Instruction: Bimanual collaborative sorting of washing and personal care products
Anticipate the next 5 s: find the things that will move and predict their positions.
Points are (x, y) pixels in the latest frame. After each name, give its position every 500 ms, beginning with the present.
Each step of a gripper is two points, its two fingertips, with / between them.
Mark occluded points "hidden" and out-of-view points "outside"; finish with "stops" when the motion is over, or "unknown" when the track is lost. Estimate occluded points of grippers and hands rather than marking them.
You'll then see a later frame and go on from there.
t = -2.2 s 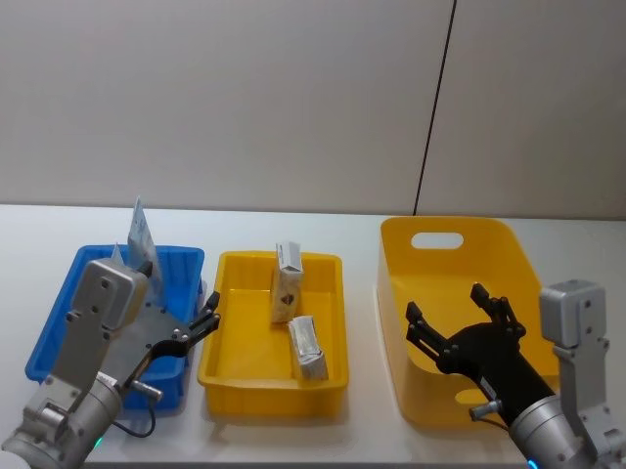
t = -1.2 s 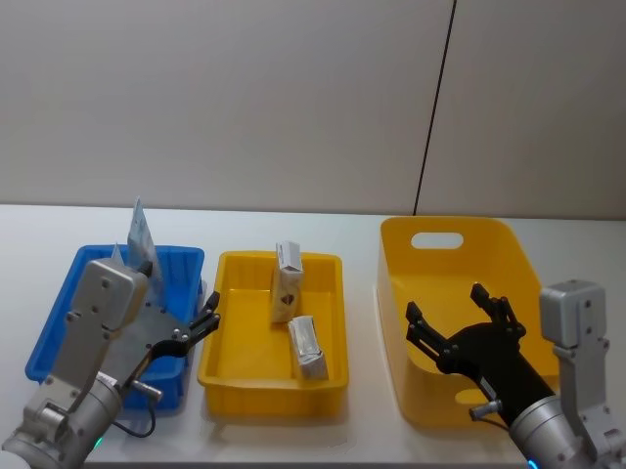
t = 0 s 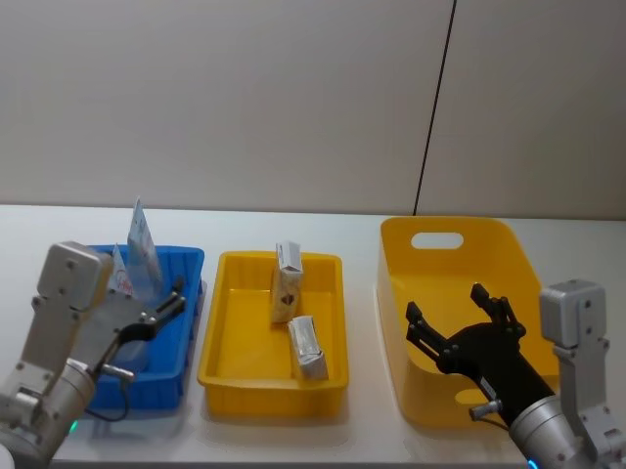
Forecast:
blue and white cream tube: (124, 317) (124, 317) (125, 316) (127, 316) (124, 315) (123, 308) (123, 295) (134, 260) (173, 231) (236, 201) (279, 193)
robot's left gripper: (112, 255)/(179, 281) (84, 254)/(149, 274) (85, 264)/(147, 276) (89, 278)/(150, 285) (102, 291)/(143, 294) (107, 294)/(136, 297) (110, 267)/(133, 271) (121, 229)/(140, 232) (167, 197)/(183, 201) (236, 170)/(252, 176) (276, 163)/(292, 170)
robot's right gripper: (410, 306)/(473, 287) (410, 306)/(473, 287) (410, 306)/(473, 287) (410, 306)/(473, 287) (410, 306)/(473, 287) (410, 306)/(473, 287) (410, 306)/(473, 287) (410, 306)/(473, 287) (410, 306)/(473, 287) (402, 306)/(464, 285) (369, 295)/(426, 265)

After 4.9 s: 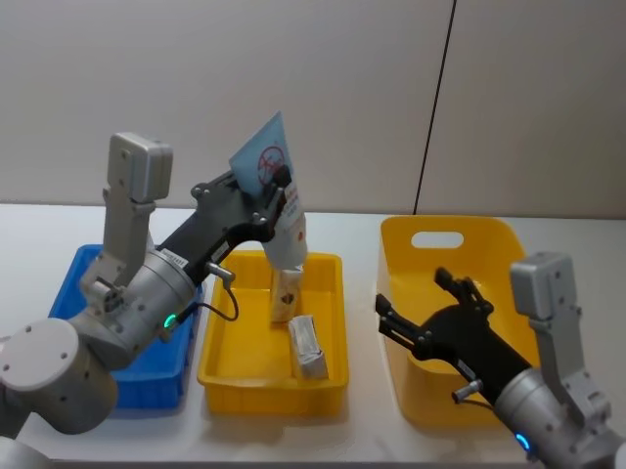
blue and white cream tube: (275, 193) (295, 193) (306, 194) (314, 194) (337, 193) (384, 189) (453, 206) (467, 249) (467, 297) (467, 346) (467, 356)
robot's left gripper: (270, 164)/(286, 171) (294, 164)/(309, 172) (309, 167)/(325, 176) (315, 168)/(333, 179) (305, 160)/(351, 188) (299, 157)/(357, 193) (299, 157)/(357, 193) (299, 157)/(357, 193) (298, 158)/(357, 193) (254, 194)/(314, 228) (189, 243)/(250, 275)
robot's right gripper: (377, 298)/(435, 270) (337, 278)/(390, 241) (307, 256)/(355, 214) (299, 232)/(325, 207) (315, 216)/(325, 208) (366, 207)/(376, 202) (435, 216)/(455, 209) (491, 240)/(540, 235) (508, 252)/(566, 250) (480, 266)/(539, 259) (437, 290)/(498, 275)

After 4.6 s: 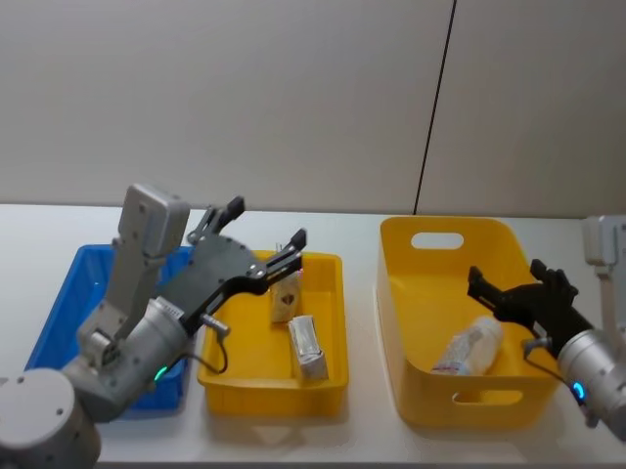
white wrapped soap pack: (307, 354) (307, 354) (307, 354) (307, 354) (307, 354) (307, 354) (307, 354) (307, 354) (307, 354) (312, 347) (326, 323)
robot's left gripper: (241, 205)/(301, 238) (176, 251)/(238, 283) (152, 266)/(215, 297) stops
robot's right gripper: (471, 271)/(531, 262) (428, 295)/(490, 279) (410, 306)/(473, 287) (405, 304)/(467, 285) (378, 297)/(438, 281) (331, 299)/(390, 284) (301, 314)/(360, 302) (285, 328)/(344, 319) (277, 341)/(324, 333) (297, 345)/(318, 341) (308, 314)/(330, 310)

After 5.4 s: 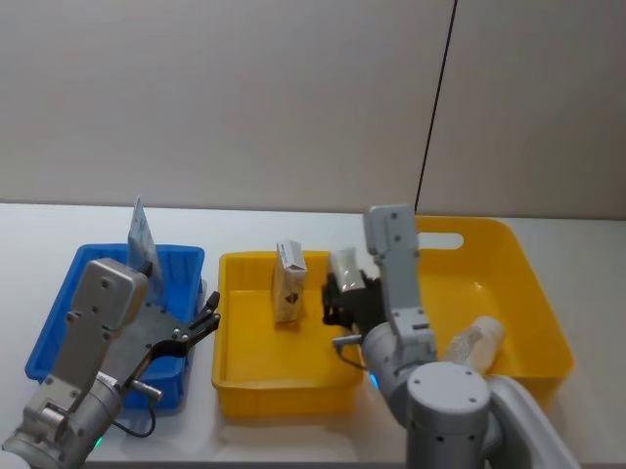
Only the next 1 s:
white wrapped soap pack: (348, 287) (439, 253) (499, 322)
robot's right gripper: (335, 274)/(358, 271) (423, 239)/(448, 237) (507, 236)/(553, 236)

